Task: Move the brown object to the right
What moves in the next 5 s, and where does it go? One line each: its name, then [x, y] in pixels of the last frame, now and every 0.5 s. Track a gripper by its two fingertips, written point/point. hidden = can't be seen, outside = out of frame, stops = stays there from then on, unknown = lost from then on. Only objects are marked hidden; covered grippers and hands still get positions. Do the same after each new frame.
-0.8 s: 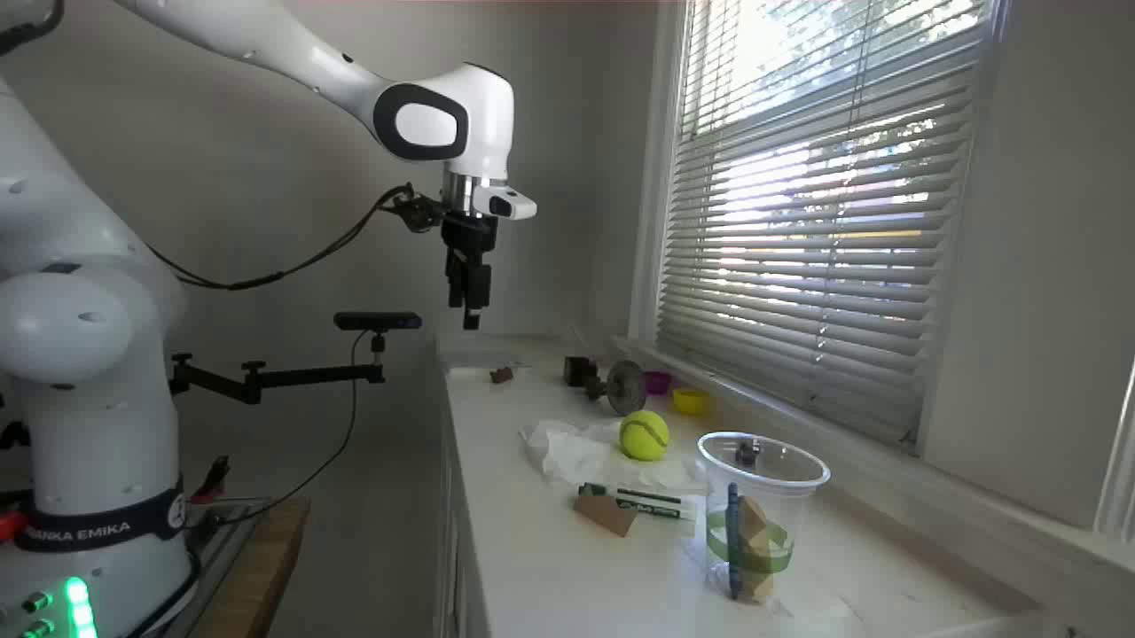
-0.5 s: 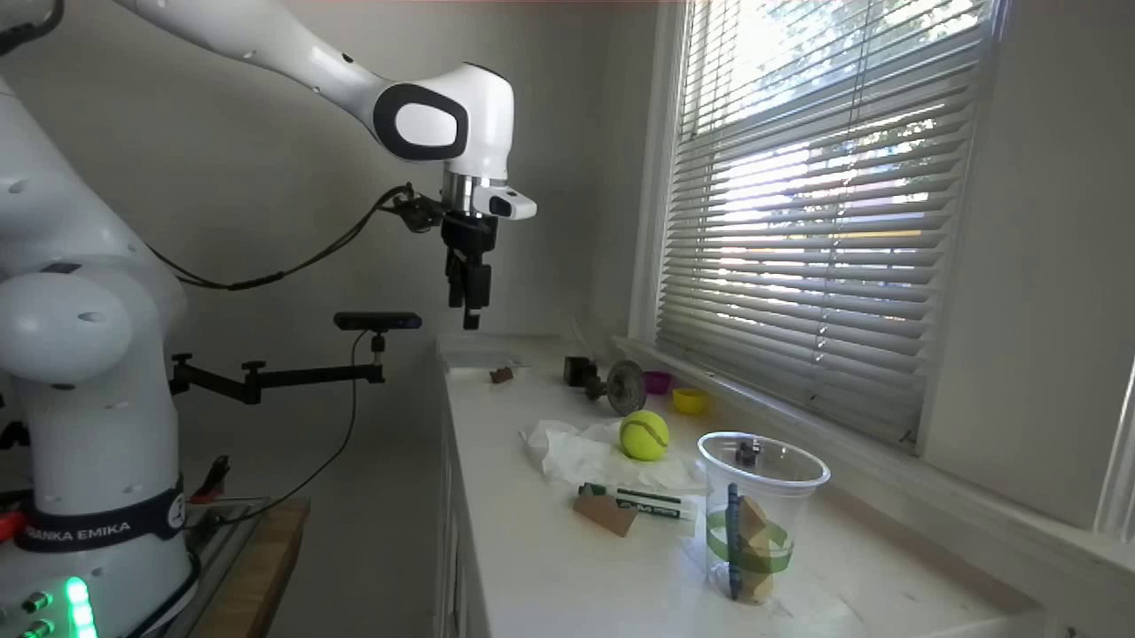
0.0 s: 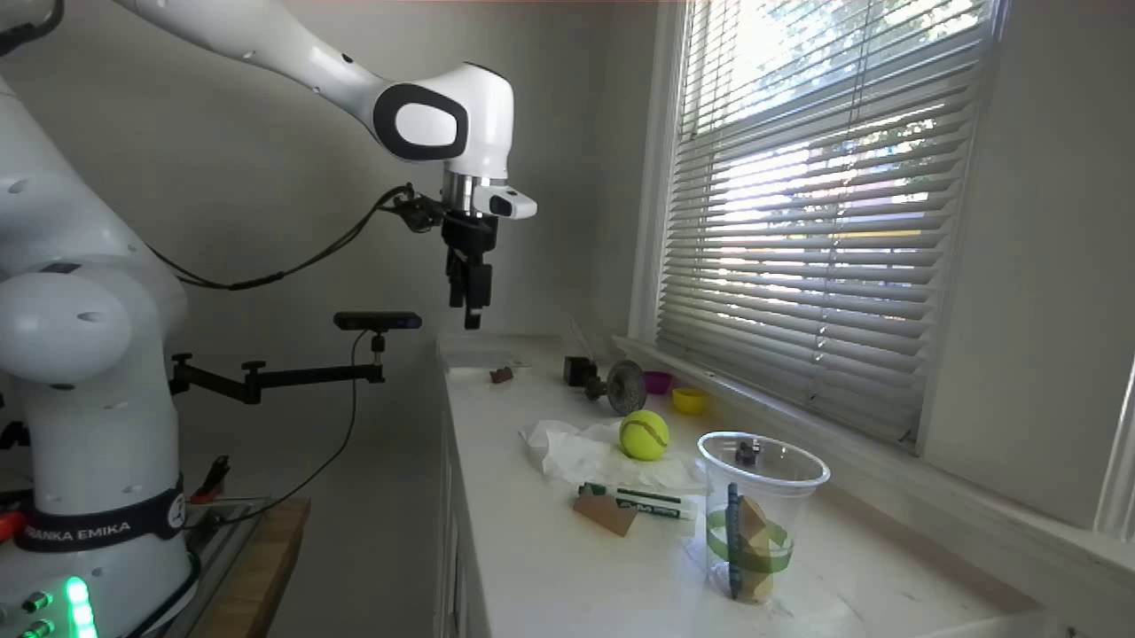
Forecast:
brown wooden block: [502, 374] [502, 374] [502, 374] [502, 374] [502, 374] [502, 374] [503, 374] [513, 374] [575, 369] [625, 365] [680, 377]
gripper: [472, 328]/[459, 309] [503, 326]/[473, 314] [509, 343]/[471, 336] [527, 356]/[489, 354] [527, 355]/[488, 354] [523, 371]/[486, 370] [514, 378]/[496, 377] [517, 376]/[507, 375] [586, 375]/[576, 374] [635, 369]/[627, 367] [679, 391]/[675, 385]

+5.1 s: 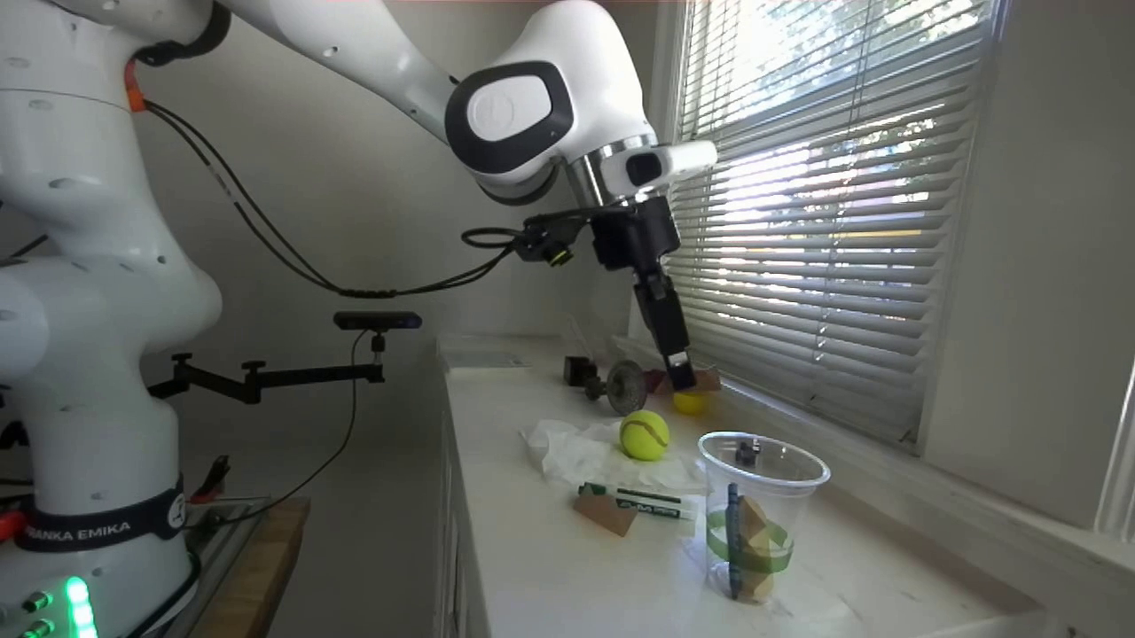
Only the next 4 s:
brown wooden block: [688, 379] [736, 388] [770, 398] [773, 414] [773, 434] [757, 502] [749, 536] stops
gripper: [685, 388]/[682, 382] [732, 384]/[737, 378] [767, 411]/[777, 405] [765, 420]/[774, 415] [770, 442]/[780, 435] [755, 461]/[774, 449] [741, 347]/[762, 339] [655, 304]/[652, 301] [611, 313]/[592, 307]

